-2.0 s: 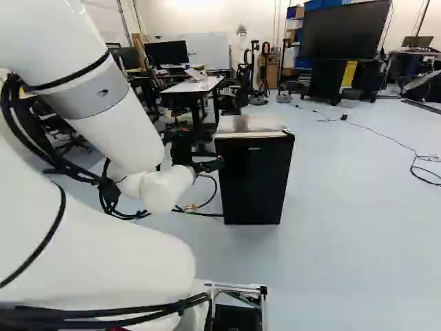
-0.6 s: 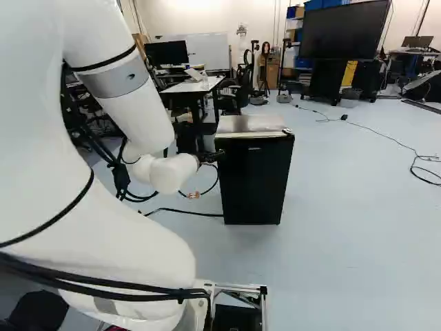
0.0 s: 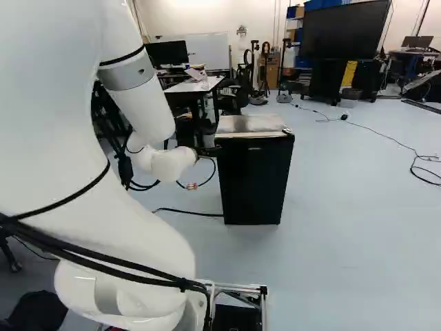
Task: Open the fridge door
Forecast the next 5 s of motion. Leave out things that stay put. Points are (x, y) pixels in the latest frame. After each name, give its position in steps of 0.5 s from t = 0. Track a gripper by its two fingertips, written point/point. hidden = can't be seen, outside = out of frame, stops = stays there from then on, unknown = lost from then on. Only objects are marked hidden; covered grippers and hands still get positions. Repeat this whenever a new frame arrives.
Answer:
robot's right gripper: (191, 147)/(218, 148) (189, 143)/(216, 146) (187, 142)/(213, 146) (186, 141)/(210, 147) (185, 143)/(209, 150) (189, 144)/(211, 152) (196, 142)/(215, 152) (200, 139)/(218, 149) (202, 139)/(220, 150) (204, 145)/(221, 155) (206, 145)/(222, 156)

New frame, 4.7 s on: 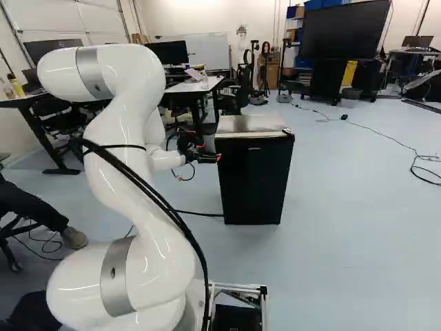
robot's right gripper: (205, 145)/(221, 156) (207, 145)/(223, 156) (212, 145)/(227, 157) (217, 147)/(233, 159) (220, 151)/(236, 165) (217, 154)/(233, 167) (208, 154)/(225, 166) (204, 150)/(220, 161) (205, 147)/(220, 159) (209, 146)/(224, 158) (215, 145)/(228, 158)

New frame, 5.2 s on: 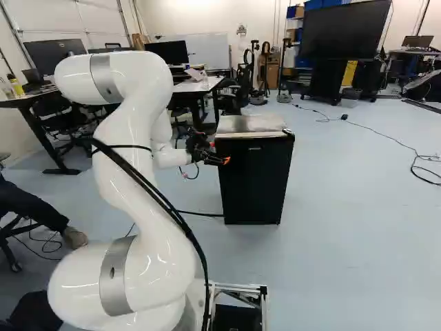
black mini fridge door: (253, 181) (254, 184) (255, 187) (258, 191) (262, 194) (265, 197) (266, 197) (266, 197) (266, 197) (266, 197) (271, 200)
robot's right gripper: (217, 146)/(231, 159) (218, 151)/(233, 165) (221, 159)/(235, 175) (226, 171)/(237, 190) (230, 185)/(240, 208) (232, 189)/(241, 213) (235, 182)/(244, 206) (236, 178)/(245, 202) (238, 176)/(246, 200) (246, 172)/(252, 197) (261, 179)/(262, 208)

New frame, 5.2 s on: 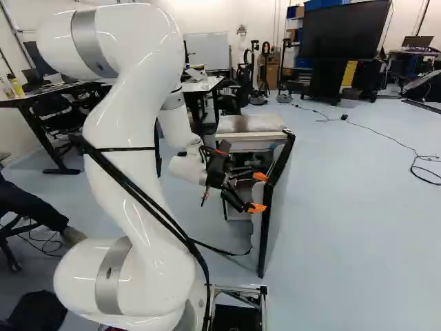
black mini fridge door: (273, 201) (281, 202) (290, 204) (298, 205) (305, 204) (311, 204) stops
robot's right gripper: (268, 182)/(266, 211) (282, 178)/(277, 207) (298, 182)/(287, 211) (315, 184)/(300, 213) (332, 186)/(315, 216) (349, 190)/(328, 220) (338, 189)/(322, 221) (323, 182)/(317, 215) (306, 175)/(309, 206) (287, 169)/(297, 196) (275, 167)/(289, 191)

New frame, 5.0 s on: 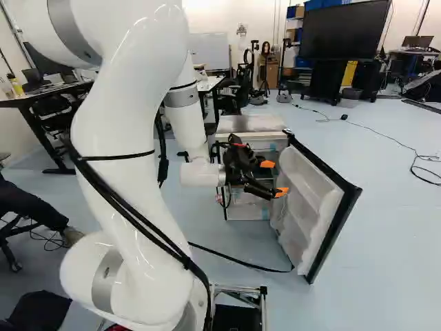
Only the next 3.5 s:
robot's right gripper: (275, 167)/(289, 191) (272, 165)/(287, 189) (265, 160)/(283, 182) (253, 155)/(274, 174) (236, 150)/(260, 165) (216, 150)/(244, 159) (202, 153)/(231, 158) (193, 156)/(223, 158)

